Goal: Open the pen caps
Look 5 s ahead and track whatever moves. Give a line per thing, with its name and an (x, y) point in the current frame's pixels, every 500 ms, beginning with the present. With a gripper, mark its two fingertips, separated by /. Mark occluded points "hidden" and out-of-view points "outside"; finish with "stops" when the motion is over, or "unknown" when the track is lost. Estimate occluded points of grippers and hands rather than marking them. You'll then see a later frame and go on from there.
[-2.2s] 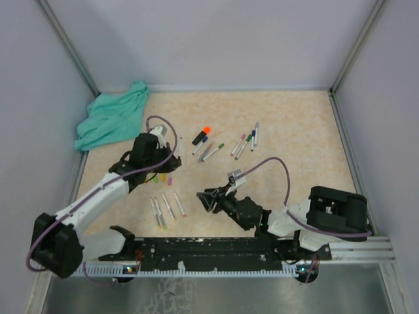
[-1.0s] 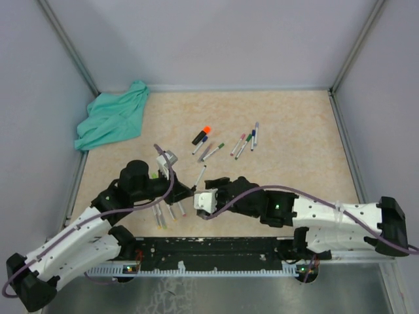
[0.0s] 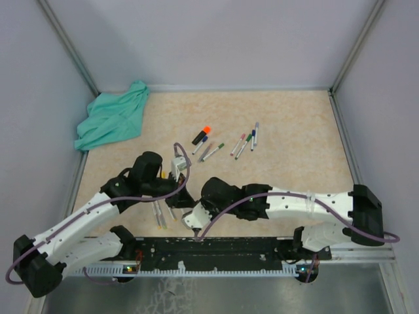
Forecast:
white pen with black tip: hidden hidden (208, 208) (199, 212) (195, 214) (195, 211) (196, 209) (193, 214) hidden hidden hidden
black pen cap: hidden (201, 200) (202, 199) (195, 201) (191, 201) (193, 196) (192, 176) (179, 158) (168, 162) (163, 161) (164, 161)
robot's left gripper: (196, 205)/(196, 205) (181, 183)/(189, 197) (180, 187)/(184, 199) (189, 192)/(191, 198) (194, 198)/(194, 201) (194, 197)/(194, 197) (192, 153)/(192, 153) (179, 150)/(179, 150) (164, 159)/(164, 159) stops
robot's right gripper: (206, 191)/(206, 190) (211, 196)/(211, 194) (204, 214)/(204, 214) (190, 216)/(190, 215) (186, 216)/(186, 216) (184, 217)/(184, 216) (188, 222)/(189, 222) (183, 208)/(184, 207) (190, 203)/(190, 202) (187, 202)/(188, 202) (184, 203)/(187, 201)

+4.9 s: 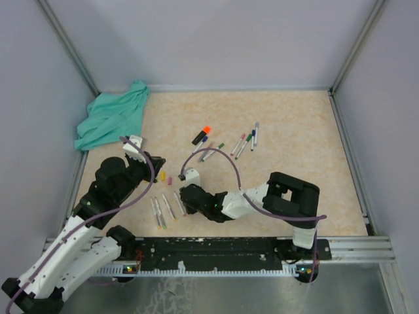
black pen cap: (164, 161) (164, 162) (167, 163) (172, 167) hidden hidden (176, 178) stops
robot's left gripper: (163, 158)/(163, 158) (163, 159)/(163, 159) (166, 160)/(166, 160) (174, 165)/(174, 165) (178, 179)/(178, 179) (173, 180)/(173, 180) (175, 179)/(175, 179) (179, 177)/(180, 177) (171, 174)/(179, 172) (181, 164)/(193, 166) (197, 133)/(207, 135)
robot's right gripper: (184, 203)/(187, 201) (184, 203)/(187, 201) (191, 204)/(196, 202) (192, 207)/(196, 204) (196, 207)/(201, 204) (203, 207)/(208, 204) (203, 206)/(208, 203) (203, 207)/(208, 204) (203, 207)/(208, 204) (208, 206)/(213, 203) (212, 203)/(217, 201)

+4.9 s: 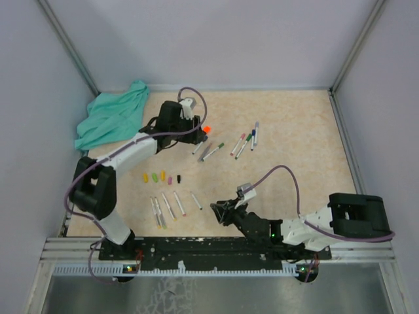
white pen with blue tip: (199, 147) (199, 147) (199, 147) (199, 147) (199, 147) (198, 145) (199, 134) (204, 135) (210, 137) (213, 139) (214, 140)
blue pen cap: (205, 139) (205, 139) (205, 139) (205, 139) (205, 139) (204, 138) (205, 125) (210, 124) (216, 124) (219, 125) (220, 126)
robot's left gripper: (195, 136)/(205, 138) (195, 142)/(202, 145) (191, 146)/(197, 149) (191, 150)/(196, 152) (193, 151)/(196, 152) (195, 152)/(195, 152) (196, 142)/(196, 142) (195, 132)/(195, 132) (208, 142)/(208, 142) (210, 146)/(210, 146) (211, 147)/(211, 147)
robot's right gripper: (211, 204)/(217, 201) (212, 203)/(217, 200) (210, 203)/(215, 201) (210, 203)/(215, 201) (210, 203)/(215, 201) (210, 203)/(215, 201) (208, 203)/(213, 200) (204, 172)/(222, 165) (218, 148)/(233, 144) (215, 138)/(227, 136) (211, 133)/(216, 132)

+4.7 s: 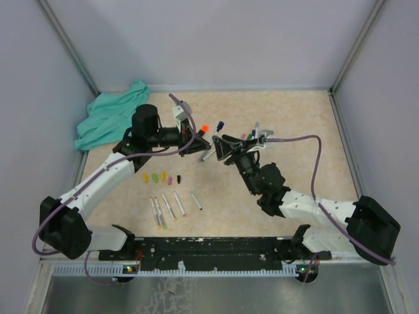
white pen with blue tip: (213, 139) (215, 140) (213, 152) (208, 159) (204, 159) (199, 160) (186, 173) (194, 182) hidden hidden hidden
blue pen cap: (220, 126) (220, 127) (216, 139) (211, 146) (207, 146) (199, 141) (174, 124) stops
robot's left gripper: (211, 146)/(211, 146) (211, 146)/(211, 148) (204, 137)/(208, 149) (208, 141)/(210, 149) (211, 146)/(211, 148) (202, 143)/(202, 143) (173, 121)/(173, 121) (174, 122)/(174, 122) stops
robot's right gripper: (215, 136)/(223, 134) (211, 133)/(212, 133) (211, 148)/(212, 147) (203, 155)/(204, 155) (201, 154)/(201, 154) (194, 153)/(194, 153) (179, 171)/(179, 170) (190, 178)/(190, 178) (201, 192)/(202, 191) (202, 197)/(205, 196) (201, 197)/(205, 195)

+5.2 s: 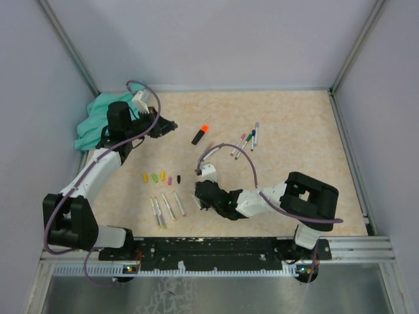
blue pen cap: (175, 126) (179, 127) (181, 129) (186, 140) (184, 170) (189, 183) (191, 187) hidden hidden hidden (191, 179)
robot's left gripper: (176, 125)/(176, 125) (179, 127)/(179, 127) (182, 129)/(182, 129) (187, 139)/(187, 139) (184, 169)/(184, 169) (189, 183)/(189, 183) (191, 188)/(191, 188) (187, 189)/(187, 189) (189, 179)/(191, 179) (186, 176)/(193, 176) (185, 149)/(198, 150)
robot's right gripper: (199, 196)/(203, 194) (196, 195)/(200, 193) (199, 194)/(203, 192) (198, 192)/(201, 190) (200, 191)/(204, 190) (203, 190)/(207, 188) (207, 188)/(211, 186) (208, 188)/(213, 187) (210, 189)/(215, 187) (212, 188)/(217, 187) (214, 188)/(219, 187)

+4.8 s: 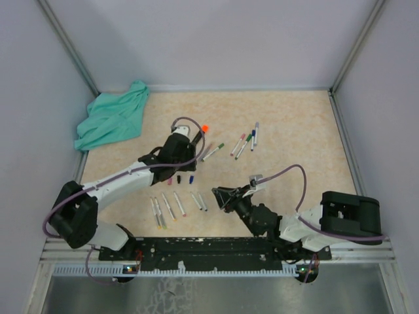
grey-purple pen with peach cap: (206, 152) (206, 152) (206, 152) (206, 152) (206, 152) (205, 152) (203, 152) (202, 152) (195, 135) (190, 165) (190, 173)
robot's left gripper: (182, 161)/(195, 162) (199, 129)/(207, 132) (200, 150)/(205, 153) (201, 152)/(206, 154) (202, 153)/(205, 154) (200, 154)/(204, 156) (201, 155)/(204, 156) (201, 155)/(201, 155) (194, 140)/(194, 140) (189, 170)/(189, 170) (191, 179)/(191, 179)
robot's right gripper: (213, 188)/(218, 187) (214, 187)/(219, 186) (215, 187)/(219, 186) (215, 188)/(219, 187) (215, 188)/(219, 187) (215, 188)/(219, 187) (215, 188)/(219, 187) (213, 188)/(218, 187) (208, 188)/(213, 187) (203, 192)/(211, 187) (191, 177)/(197, 172)

